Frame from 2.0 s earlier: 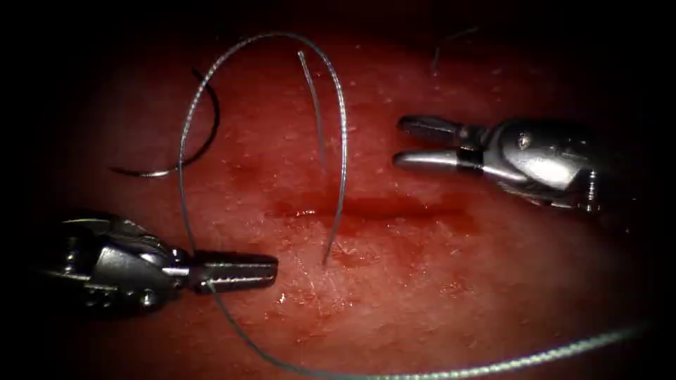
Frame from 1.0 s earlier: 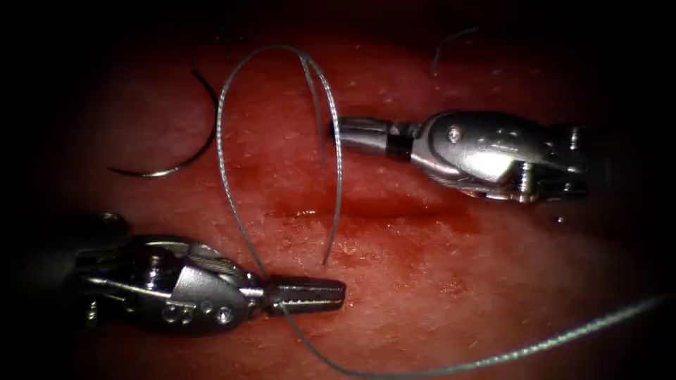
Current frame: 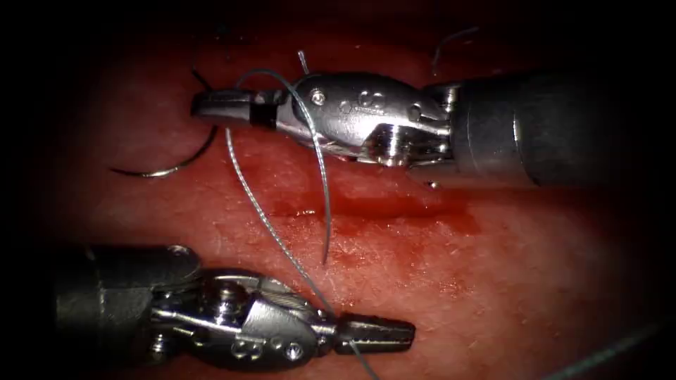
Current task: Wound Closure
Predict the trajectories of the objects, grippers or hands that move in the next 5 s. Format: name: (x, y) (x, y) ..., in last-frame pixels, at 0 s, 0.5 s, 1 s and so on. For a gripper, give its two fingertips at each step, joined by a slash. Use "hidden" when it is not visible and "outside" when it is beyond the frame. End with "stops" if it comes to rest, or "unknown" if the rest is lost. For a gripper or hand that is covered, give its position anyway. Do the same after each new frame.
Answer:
curved suture needle: (188, 142) (188, 142) (190, 142) (192, 141) (193, 140) (193, 140) (193, 140) (193, 140) (199, 138) (204, 136) (207, 140)
blue-green suture thread: (317, 216) (308, 206) (300, 209) (292, 213) (283, 216) (238, 222) (306, 248) (322, 185) (331, 174) (340, 163) (342, 160)
left gripper: (415, 330)/(411, 345) (407, 373)/(404, 379) (349, 374)/(348, 379) (292, 375)/(292, 379) (235, 376)/(237, 379) (158, 226)/(163, 239) (181, 79)/(184, 91) (224, 5)/(227, 15) (257, 4)/(259, 13) (290, 4)/(291, 12) (302, 20)/(302, 29)
right gripper: (192, 100)/(191, 111) (205, 52)/(183, 119) (226, 73)/(209, 141) (246, 94)/(236, 164) (267, 115)/(262, 186) (272, 164)/(276, 232) (274, 189)/(288, 262) (248, 208)/(269, 284) (235, 209)/(261, 288) (222, 210)/(253, 293) (216, 189)/(245, 276)

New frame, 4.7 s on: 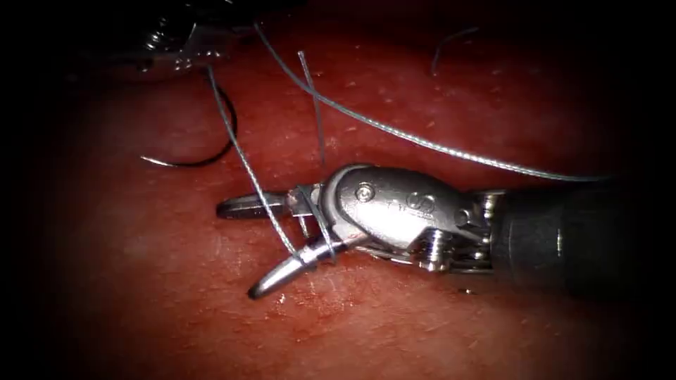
curved suture needle: (206, 135) (207, 142) (208, 150) (203, 149) (198, 147) (196, 147) (196, 147) (196, 147) (196, 147) (196, 147) hidden
blue-green suture thread: (343, 158) (341, 161) (338, 164) (318, 164) (298, 164) (298, 153) (310, 134) (322, 116) (350, 202) (341, 217) (358, 213)
left gripper: (303, 3)/(304, 12) (300, 31)/(301, 41) (298, 58)/(298, 70) (281, 34)/(282, 44) (264, 11)/(267, 19) (254, 33)/(258, 42) (251, 86)/(254, 99) (247, 138)/(249, 155) (308, 269)/(308, 291) (393, 348)/(391, 365) (422, 224)/(416, 249)
right gripper: (217, 210)/(249, 294) (216, 175)/(243, 264) (215, 140)/(237, 234) (215, 133)/(234, 227) (215, 126)/(230, 219) (225, 120)/(238, 211) (241, 113)/(252, 203) (257, 107)/(266, 194) (239, 86)/(236, 164) (233, 105)/(226, 179) (237, 161)/(241, 236)

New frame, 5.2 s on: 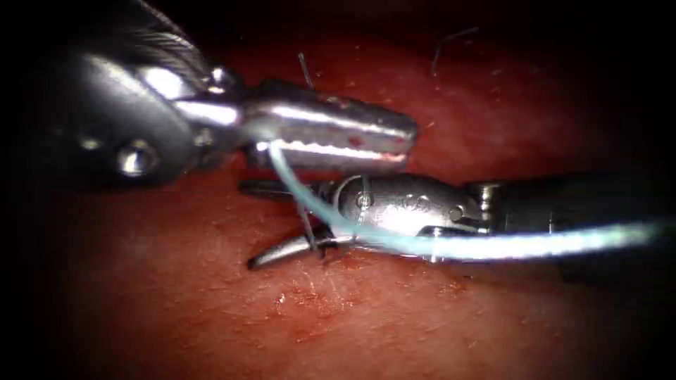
curved suture needle: hidden hidden (204, 134) (208, 136) (208, 136) (214, 151) (217, 158) (217, 160) (218, 153) (223, 147) (229, 169)
blue-green suture thread: (380, 222) (364, 172) (356, 149) (362, 164) (380, 158) (373, 143) (367, 139) (362, 142) (375, 132) (372, 132) (361, 132)
left gripper: (416, 129)/(409, 163) outside outside (352, 43)/(350, 55) (339, 96)/(337, 108) (319, 156)/(323, 166) (309, 183)/(316, 194) (308, 186)/(315, 201) (276, 144)/(285, 159) (254, 147)/(263, 163) (250, 158)/(261, 175)
right gripper: (239, 187)/(248, 264) (231, 222)/(251, 301) (226, 238)/(253, 321) (233, 208)/(259, 299) (256, 141)/(271, 234) (274, 104)/(280, 191) (283, 85)/(280, 169) (285, 80)/(275, 160) (299, 84)/(283, 166) (289, 89)/(274, 170) (301, 90)/(285, 172)

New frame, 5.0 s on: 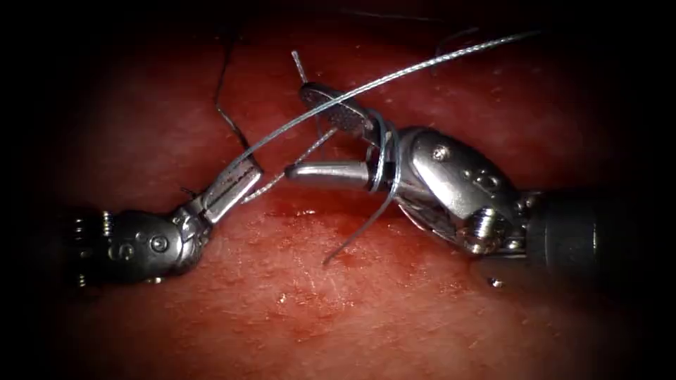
blue-green suture thread: (361, 132) (364, 153) (359, 195) (380, 206) (370, 183) (362, 167) (364, 168) (364, 162) (364, 163) (362, 166) (338, 130)
left gripper: (250, 158)/(261, 175) (282, 211)/(289, 227) (317, 329)/(319, 348) (349, 319)/(350, 334) (335, 265)/(336, 282) (326, 230)/(327, 248) (324, 226)/(325, 243) (330, 222)/(331, 240) (326, 222)/(327, 239) (313, 217)/(314, 233) (260, 76)/(260, 90)
right gripper: (301, 90)/(285, 172) (303, 89)/(288, 170) (306, 82)/(285, 160) (318, 80)/(284, 149) (299, 74)/(263, 134) (290, 61)/(251, 115) (304, 56)/(264, 110) (307, 47)/(261, 95) (313, 54)/(265, 97) (292, 78)/(277, 94) (302, 112)/(295, 121)

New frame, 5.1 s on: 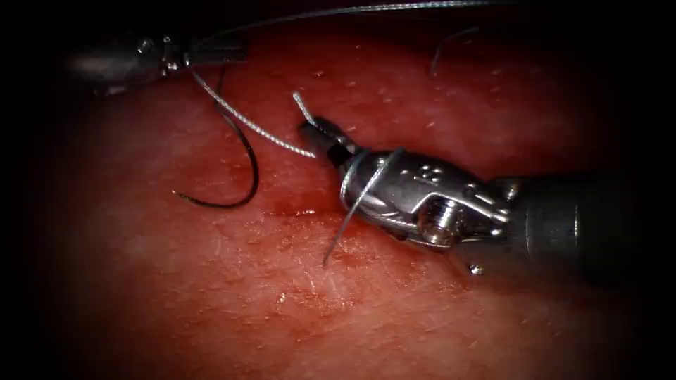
blue-green suture thread: (333, 121) (312, 164) (311, 185) (314, 194) (317, 204) (318, 206) (319, 210) (319, 216) (320, 211) (320, 211) (338, 169)
left gripper: (247, 41)/(247, 55) outside outside outside outside outside outside outside outside outside (364, 119)/(364, 140)
right gripper: (306, 119)/(299, 128) (319, 188)/(312, 196) (305, 252)/(297, 261) (306, 288)/(297, 297) (306, 323)/(297, 333) outside outside outside outside outside (394, 223)/(340, 303)

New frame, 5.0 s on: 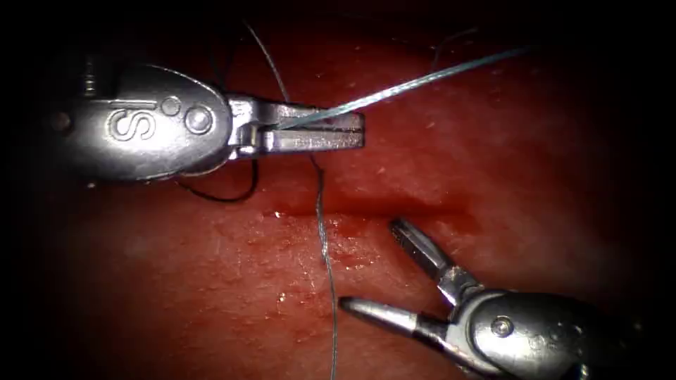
blue-green suture thread: (338, 169) (326, 187) (345, 218) (349, 226) (325, 223) (307, 199) (311, 168) (329, 157) (340, 158) (326, 183) (322, 195)
left gripper: (364, 119)/(364, 140) (362, 245)/(360, 268) (427, 322)/(423, 346) outside outside (229, 305)/(230, 323) (216, 232)/(218, 249) (238, 142)/(240, 158) (283, 87)/(286, 103) (266, 15)/(270, 28) (242, 1)/(246, 9)
right gripper: (394, 223)/(340, 303) (319, 195)/(310, 214) (248, 112)/(245, 124) (191, 89)/(188, 99) (175, 73)/(171, 83) (206, 53)/(202, 66) (253, 84)/(252, 100) (261, 152)/(270, 176) (258, 197)/(289, 242) (267, 222)/(328, 291) (290, 290)/(350, 347)

